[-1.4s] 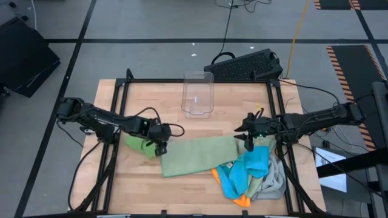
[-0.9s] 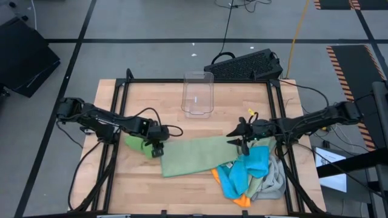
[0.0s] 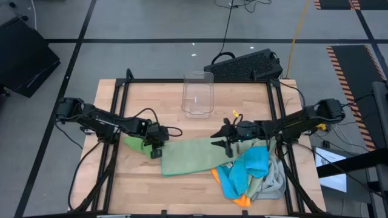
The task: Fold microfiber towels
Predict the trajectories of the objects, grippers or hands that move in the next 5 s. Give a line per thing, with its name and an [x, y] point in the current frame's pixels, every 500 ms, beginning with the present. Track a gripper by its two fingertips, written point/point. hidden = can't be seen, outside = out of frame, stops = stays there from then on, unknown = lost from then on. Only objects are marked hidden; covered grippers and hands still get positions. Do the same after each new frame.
pale sage green towel with white tag: [199, 156] [199, 156] [199, 156] [200, 156] [200, 156] [201, 154] [201, 152] [201, 152] [201, 152] [193, 155] [179, 160]
robot's left gripper: [164, 144]/[164, 145] [165, 144]/[165, 145] [168, 147]/[168, 148] [171, 148]/[171, 149] [173, 148]/[173, 149] [169, 144]/[170, 149] [168, 146]/[171, 156] [166, 156]/[168, 164] [166, 156]/[169, 161] [165, 160]/[165, 161] [152, 156]/[152, 156]
robot's right gripper: [209, 143]/[209, 137] [184, 147]/[184, 141] [175, 149]/[173, 140] [174, 150]/[172, 143] [176, 151]/[174, 147] [176, 145]/[176, 144] [177, 140]/[177, 140] [176, 139]/[176, 139] [176, 139]/[176, 139] [175, 139]/[175, 139] [179, 148]/[179, 148]

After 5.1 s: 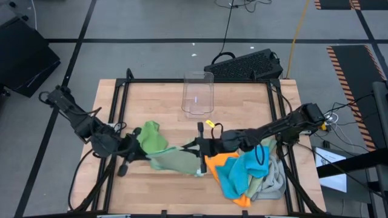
pale sage green towel with white tag: [176, 161] [175, 155] [174, 150] [174, 149] [175, 149] [175, 149] [176, 151] [176, 153] stops
robot's left gripper: [152, 160]/[152, 160] [144, 133]/[144, 133] [151, 129]/[151, 129] [158, 135]/[158, 135] [158, 125]/[158, 126] [159, 134]/[159, 134] [160, 145]/[160, 145] [166, 153]/[165, 154] [165, 162]/[165, 162] [166, 165]/[166, 166] [171, 164]/[170, 171]
robot's right gripper: [179, 148]/[179, 148] [174, 134]/[174, 134] [176, 124]/[176, 124] [182, 131]/[182, 131] [183, 122]/[183, 122] [183, 125]/[183, 125] [184, 140]/[184, 140] [190, 155]/[189, 151] [193, 162]/[191, 156] [194, 164]/[192, 160] [190, 159]/[189, 155]

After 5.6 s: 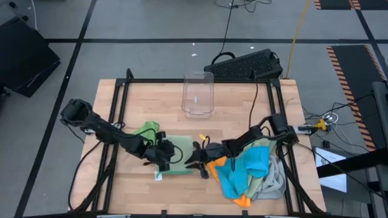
bright lime green towel: [144, 139] [144, 139] [144, 139] [144, 139] [144, 139] [145, 141] [147, 139] [149, 137] [152, 136] [155, 136] [157, 134]
robot's left gripper: [175, 148]/[175, 154] [176, 141]/[176, 148] [170, 131]/[171, 138] [165, 135]/[166, 143] [168, 142]/[168, 142] [168, 146]/[168, 146] [170, 147]/[170, 148] [171, 139]/[171, 139] [173, 144]/[173, 144] [173, 148]/[173, 149] [158, 140]/[160, 147]
robot's right gripper: [186, 168]/[185, 164] [188, 166]/[188, 163] [192, 148]/[192, 143] [191, 144]/[192, 139] [192, 142]/[194, 136] [190, 144]/[192, 135] [190, 147]/[190, 139] [189, 141]/[189, 141] [192, 138]/[192, 137] stops

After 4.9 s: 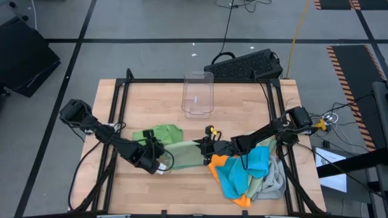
bright lime green towel: [158, 136] [153, 127] [150, 121] stops
robot's left gripper: [160, 140]/[161, 147] [148, 124]/[151, 127] [155, 123]/[159, 128] [167, 136]/[170, 147] [171, 138]/[172, 142] [171, 141]/[171, 141] [172, 147]/[172, 148] [171, 150]/[171, 151] [171, 155]/[171, 161] [175, 147]/[176, 155] [175, 149]/[176, 153]
robot's right gripper: [192, 141]/[193, 141] [192, 141]/[192, 140] [193, 139]/[193, 139] [193, 139]/[193, 139] [193, 139]/[193, 138] [194, 137]/[194, 136] [195, 143]/[195, 142] [195, 151]/[194, 149] [198, 159]/[197, 153] [192, 159]/[190, 153] [190, 158]/[190, 157]

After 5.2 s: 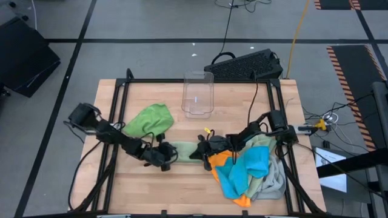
pale sage green towel with white tag: [182, 151] [182, 151] [182, 151] [184, 149] [186, 145] [188, 142] [189, 139] [190, 136] [194, 116] [198, 102] [202, 92]
robot's left gripper: [175, 149]/[176, 154] [176, 140]/[177, 149] [176, 142]/[177, 150] [177, 150]/[177, 153] [179, 146]/[179, 147] [179, 139]/[179, 139] [180, 132]/[180, 133] [182, 132]/[182, 133] [184, 110]/[185, 115] [172, 88]/[177, 95] [187, 105]/[189, 112]
robot's right gripper: [190, 158]/[189, 157] [196, 157]/[195, 152] [205, 155]/[204, 150] [205, 149]/[204, 144] [197, 146]/[198, 138] [191, 142]/[192, 131] [191, 138]/[191, 128] [190, 135]/[190, 133] [198, 112]/[198, 112] [205, 92]/[205, 92] [209, 83]/[209, 83]

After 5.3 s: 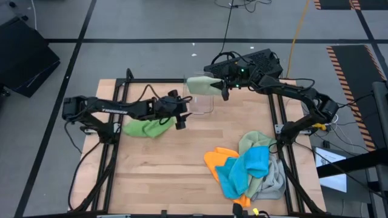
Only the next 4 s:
pale sage green towel with white tag: [204, 85] [202, 84] [202, 83] [199, 85] [197, 87] [197, 90] [198, 92] [200, 94] [200, 96]
robot's left gripper: [190, 101]/[192, 112] [191, 79]/[194, 88] [190, 75]/[194, 85] [195, 85]/[199, 92] [189, 85]/[199, 96] [189, 82]/[200, 94] [195, 85]/[204, 98] [200, 94]/[203, 98] [200, 94]/[201, 98]
robot's right gripper: [210, 83]/[210, 83] [208, 82]/[208, 81] [207, 81]/[207, 81] [205, 81]/[205, 81] [199, 87]/[200, 87] [197, 89]/[197, 88] [195, 93]/[195, 92] [196, 97]/[195, 94] [201, 101]/[199, 91]

